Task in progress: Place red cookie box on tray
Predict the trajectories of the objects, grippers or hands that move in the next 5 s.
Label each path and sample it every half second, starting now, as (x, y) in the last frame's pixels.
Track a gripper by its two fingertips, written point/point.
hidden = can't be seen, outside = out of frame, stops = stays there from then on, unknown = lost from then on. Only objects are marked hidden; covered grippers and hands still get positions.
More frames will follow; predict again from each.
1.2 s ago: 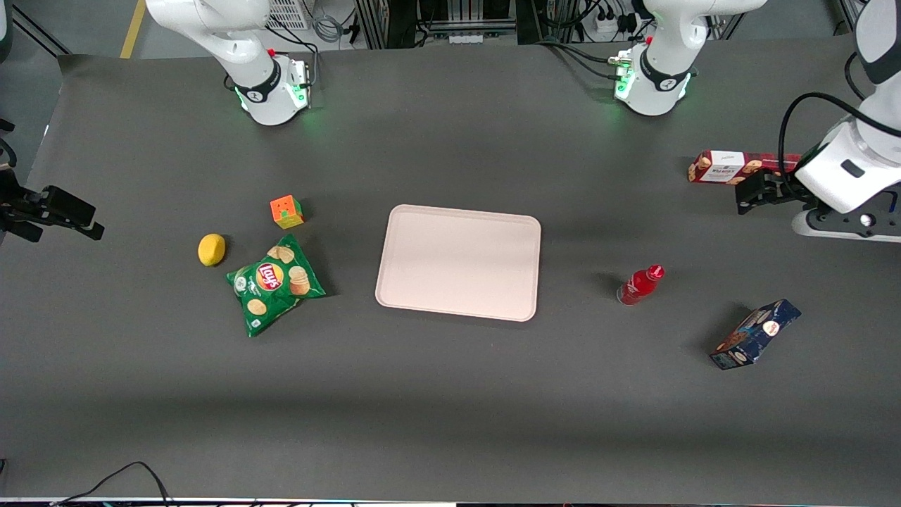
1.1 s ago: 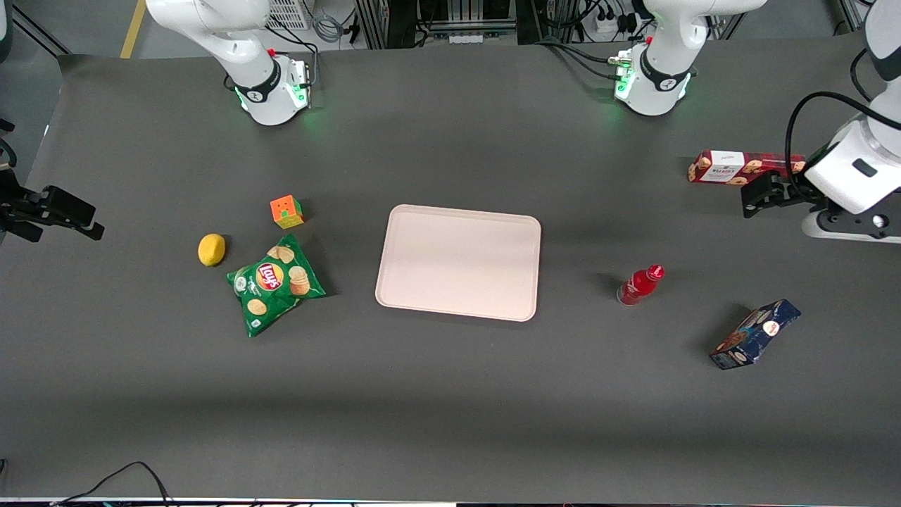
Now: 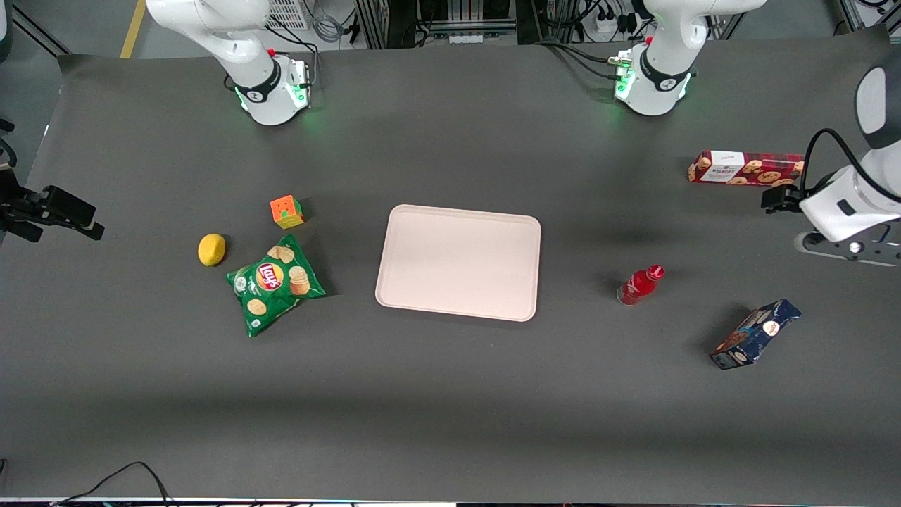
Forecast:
red cookie box: (746, 168) (746, 168) (746, 168) (746, 168) (746, 168) (746, 168) (746, 168) (747, 170) (750, 172) (741, 192) (726, 208)
gripper: (771, 208)/(829, 216) (780, 200)/(816, 233) (758, 161)/(780, 195) (761, 151)/(775, 186) (762, 153)/(773, 186) (757, 151)/(765, 183) (751, 151)/(757, 182) (751, 163)/(754, 176) (754, 166)/(756, 175) (753, 183)/(758, 193) (739, 196)/(747, 207)

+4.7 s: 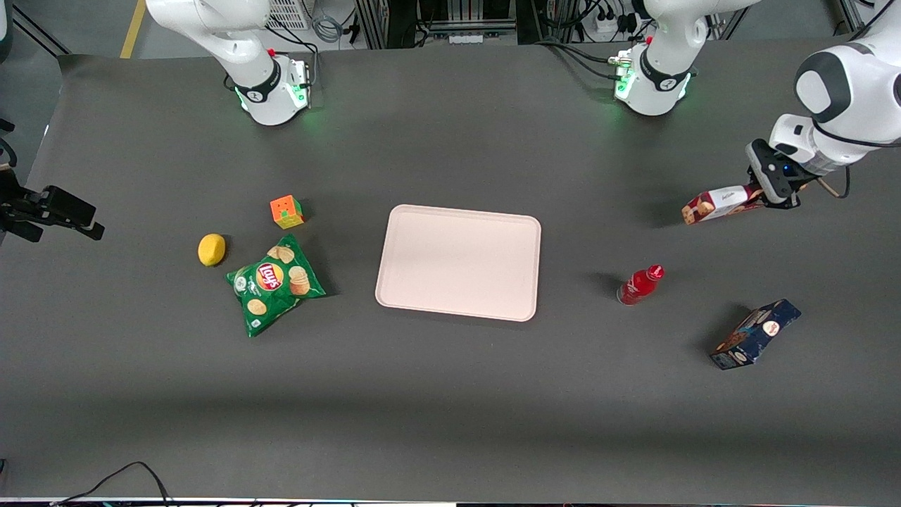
red cookie box: (738, 200) (715, 212) (624, 223) (541, 256) (530, 260) (525, 263) (521, 262) stops
gripper: (746, 191)/(751, 202) (729, 193)/(739, 204) (630, 197)/(644, 203) (534, 233)/(547, 235) (517, 254)/(529, 256) (520, 257)/(532, 259) (513, 255)/(524, 256) (504, 257)/(539, 259) (520, 262)/(563, 263) (628, 260)/(680, 260) (768, 205)/(830, 206)

